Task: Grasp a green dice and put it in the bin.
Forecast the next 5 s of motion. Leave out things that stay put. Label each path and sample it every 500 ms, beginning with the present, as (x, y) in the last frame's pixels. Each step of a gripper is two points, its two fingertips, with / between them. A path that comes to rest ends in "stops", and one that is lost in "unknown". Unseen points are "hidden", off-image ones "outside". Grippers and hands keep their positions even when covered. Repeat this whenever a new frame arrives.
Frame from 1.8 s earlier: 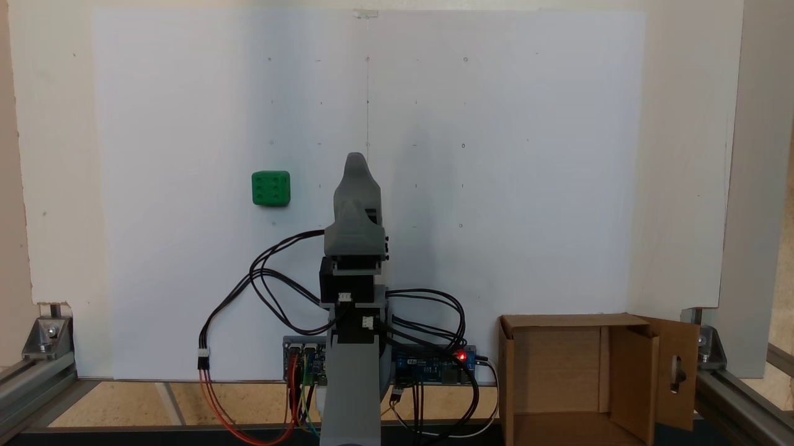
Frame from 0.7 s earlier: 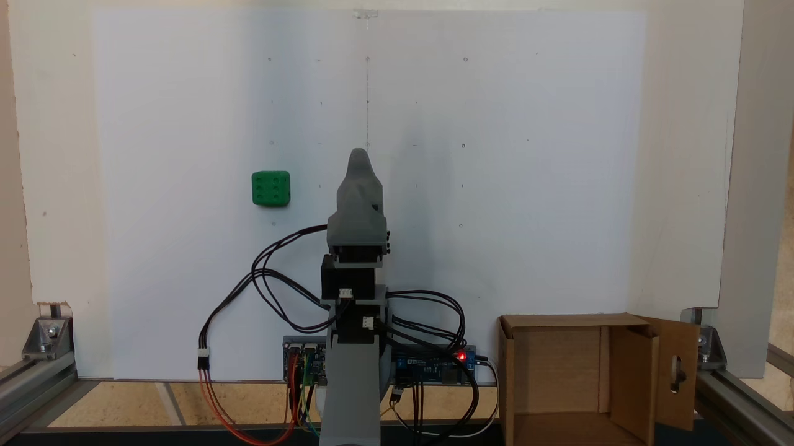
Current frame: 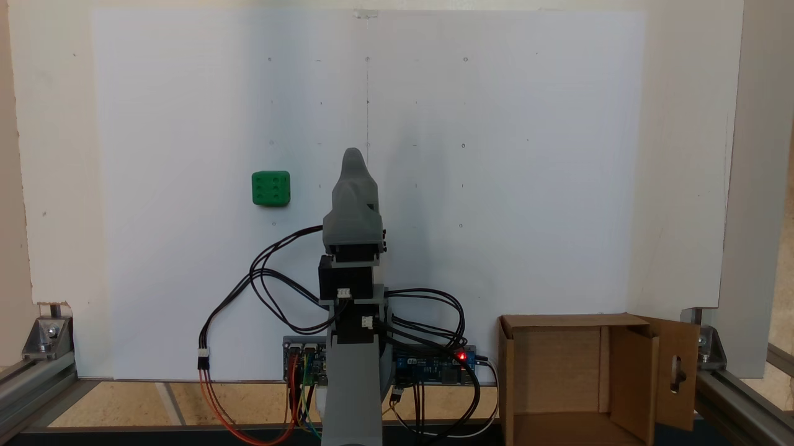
gripper: (345, 189)/(349, 169) (351, 149)/(355, 159) (360, 114)/(347, 147) (320, 177)/(306, 224) (300, 194)/(293, 248) (288, 182)/(284, 235) (275, 172)/(273, 223) (272, 168)/(272, 218) (259, 173)/(262, 221) (260, 167)/(263, 214) (270, 161)/(270, 208)

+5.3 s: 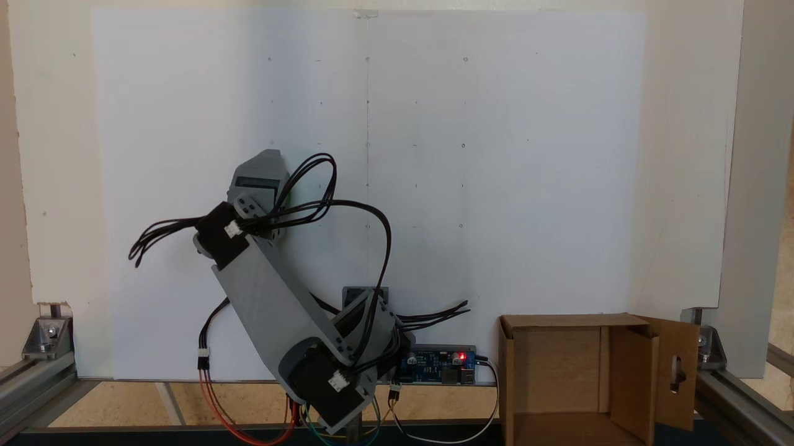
green dice: hidden hidden hidden hidden hidden (551, 296) (551, 328) (552, 360) (552, 379) stops
gripper: (274, 159)/(271, 205) (276, 157)/(273, 202) (282, 177)/(279, 199) (277, 149)/(268, 175) (435, 145)/(411, 162) (584, 295)/(553, 297) (615, 381)/(587, 378) (675, 348)/(608, 347) (486, 148)/(451, 185) (370, 110)/(365, 141) (377, 107)/(373, 115)

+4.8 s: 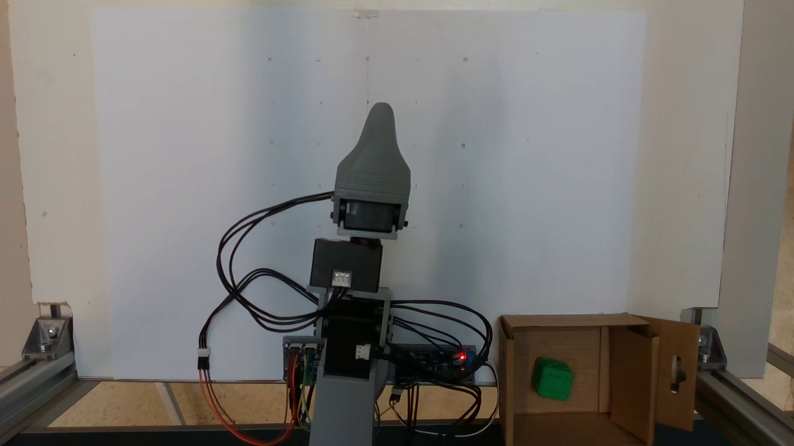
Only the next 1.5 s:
gripper: (379, 112)/(373, 120) (372, 118)/(369, 126) (367, 163)/(365, 153) (364, 196)/(363, 172)

